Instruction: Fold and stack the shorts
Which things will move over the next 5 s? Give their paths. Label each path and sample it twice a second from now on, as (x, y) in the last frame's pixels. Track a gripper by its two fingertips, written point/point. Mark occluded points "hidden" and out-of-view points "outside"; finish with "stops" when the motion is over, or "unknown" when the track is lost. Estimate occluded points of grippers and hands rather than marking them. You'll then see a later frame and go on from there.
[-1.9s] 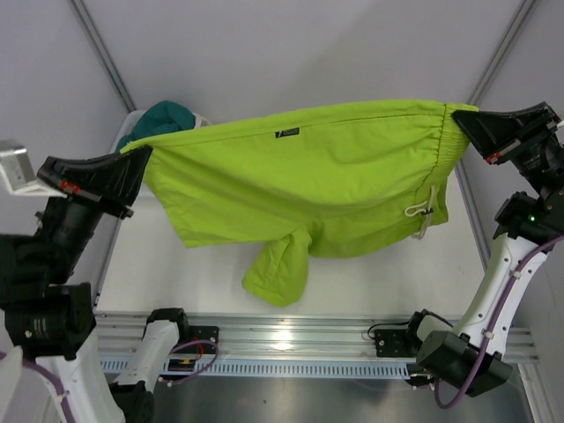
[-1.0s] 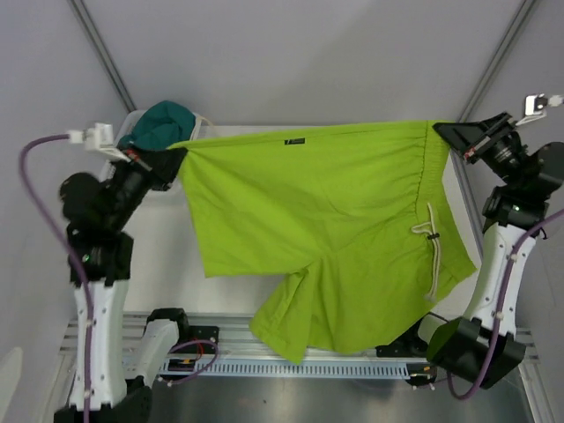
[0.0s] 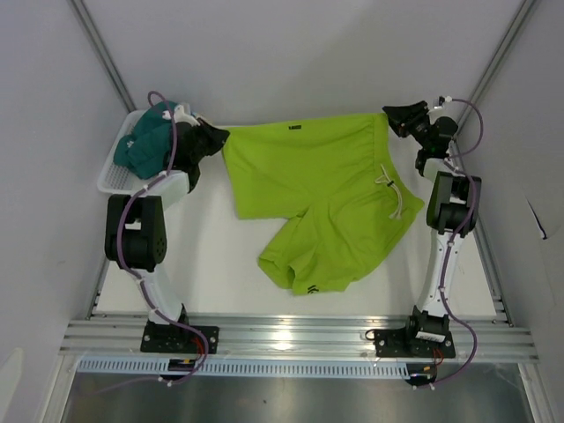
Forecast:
robot's left gripper: (226, 134)/(227, 133) (215, 141)/(235, 127) (252, 219)/(275, 214) (253, 240)/(276, 237) (258, 242)/(282, 241) (273, 254)/(295, 249) (274, 254)/(288, 247) (271, 248)/(283, 241) (276, 246)/(281, 242) (274, 238)/(274, 238) (261, 230)/(261, 230)
robot's right gripper: (385, 109)/(385, 116) (403, 119)/(409, 138) (401, 181)/(410, 199) (410, 194)/(419, 210) (408, 191)/(411, 198) (408, 196)/(408, 196) stops

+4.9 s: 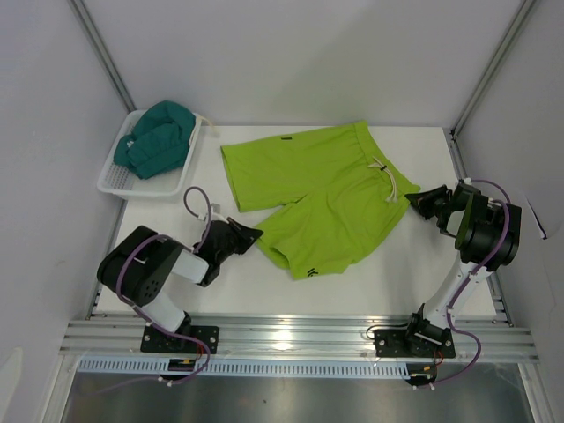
robot's left gripper: (261, 231)/(261, 231) (258, 219)/(258, 219) (254, 212)/(254, 212) (249, 212)/(249, 210) (245, 208)/(245, 204) (244, 212)/(241, 199) (270, 235)/(285, 227) (272, 263)/(291, 260) (278, 255)/(292, 252) (286, 258)/(286, 258) (294, 240)/(294, 240)
robot's right gripper: (408, 196)/(408, 196) (407, 197)/(407, 197) (407, 198)/(407, 198) (409, 200)/(409, 200) (410, 201)/(410, 201) (411, 201)/(411, 201) (411, 201)/(411, 201) (411, 201)/(411, 201) (411, 202)/(411, 202) (412, 201)/(412, 201) (412, 186)/(417, 207)

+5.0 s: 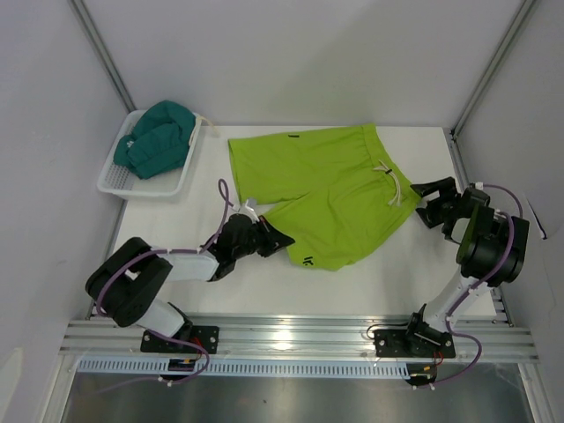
robot's left gripper: (294, 240)/(294, 240) (303, 240)/(303, 240) (284, 242)/(284, 242) (278, 246)/(278, 246) (279, 240)/(279, 240) (279, 240)/(279, 240) (277, 239)/(277, 239) (273, 239)/(273, 239) (250, 245)/(269, 238) (249, 246)/(273, 241) (266, 260)/(292, 267)
robot's right gripper: (412, 186)/(417, 207) (411, 211)/(419, 233) (369, 225)/(380, 237) (320, 260)/(335, 265) (312, 263)/(328, 269) (320, 254)/(321, 254) (318, 260)/(318, 260) (311, 264)/(312, 264) (306, 272)/(321, 279) (337, 235)/(345, 239) (401, 214)/(409, 227)

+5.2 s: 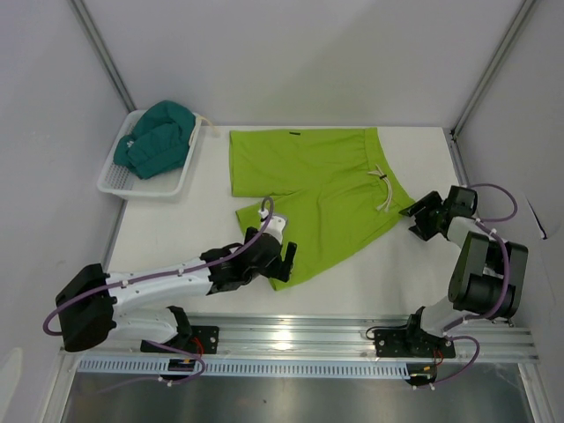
lime green shorts: (313, 197) (313, 197) (313, 197) (313, 197) (311, 199) (310, 205) (310, 210) (326, 220) (345, 230) (349, 221) (345, 205)
robot's left gripper: (265, 254)/(291, 264) (269, 261)/(294, 279) (282, 276)/(302, 299) (276, 270)/(295, 290) (285, 288)/(285, 288) (287, 297)/(287, 297) (294, 313)/(294, 313) (321, 336)/(321, 336) (324, 306)/(324, 306) (295, 237)/(295, 237) (290, 178)/(290, 178)
robot's right gripper: (402, 212)/(410, 227) (405, 201)/(411, 212) (406, 206)/(406, 206) (406, 205)/(406, 205) (406, 205)/(406, 205) (405, 208)/(405, 208) (408, 213)/(408, 213) (434, 229)/(434, 229) (456, 209)/(456, 209) (453, 184)/(453, 184) (445, 156)/(445, 156)

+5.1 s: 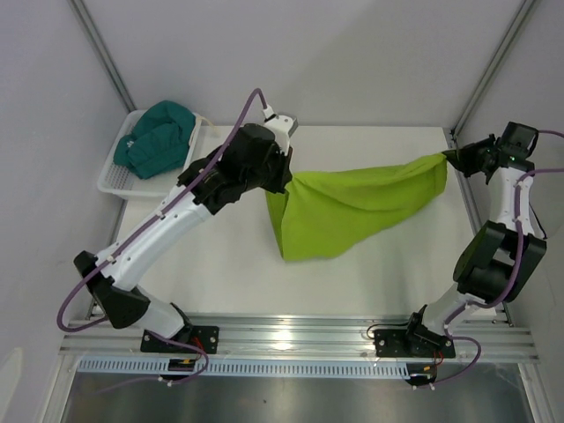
lime green shorts: (345, 204) (344, 197) (342, 193) (341, 190) (341, 190) (341, 192) (333, 198) (323, 204) stops
robot's left gripper: (289, 176)/(289, 176) (281, 162)/(281, 162) (274, 160)/(274, 160) (246, 168)/(270, 168) (262, 177)/(288, 179) (279, 192)/(303, 192) (283, 198)/(307, 198) (276, 201)/(300, 202) (273, 207)/(296, 209) (277, 219)/(300, 222) (286, 215)/(309, 220)
robot's right gripper: (444, 155)/(444, 155) (430, 149)/(430, 149) (413, 141)/(414, 144) (409, 127)/(414, 147) (421, 145)/(427, 164) (398, 142)/(399, 154) (402, 170)/(402, 184) (388, 178)/(389, 192) (394, 156)/(393, 169) (398, 162)/(396, 176) (415, 156)/(416, 174)

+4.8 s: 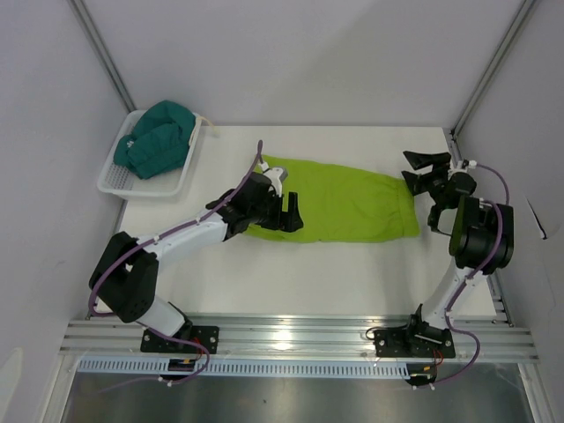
lime green shorts: (326, 202) (325, 202) (323, 199) (323, 199) (323, 199) (323, 199) (323, 199) (323, 201) (318, 204) (313, 206) (308, 209)
robot's left gripper: (280, 220)/(302, 225) (296, 212)/(318, 219) (297, 212)/(320, 219) (334, 203)/(356, 208) (359, 222)/(379, 224) (360, 218)/(381, 219) (353, 228)/(375, 228) (353, 227)/(374, 229) (349, 228)/(369, 231) (336, 227)/(357, 234) (335, 230)/(355, 242)
robot's right gripper: (406, 152)/(405, 170) (405, 186)/(407, 205) (402, 197)/(399, 215) (410, 197)/(415, 216) (410, 221)/(413, 244) (406, 216)/(408, 238) (409, 207)/(410, 229) (400, 198)/(403, 218) (395, 210)/(396, 214) (393, 216)/(394, 219) (379, 219)/(387, 234)

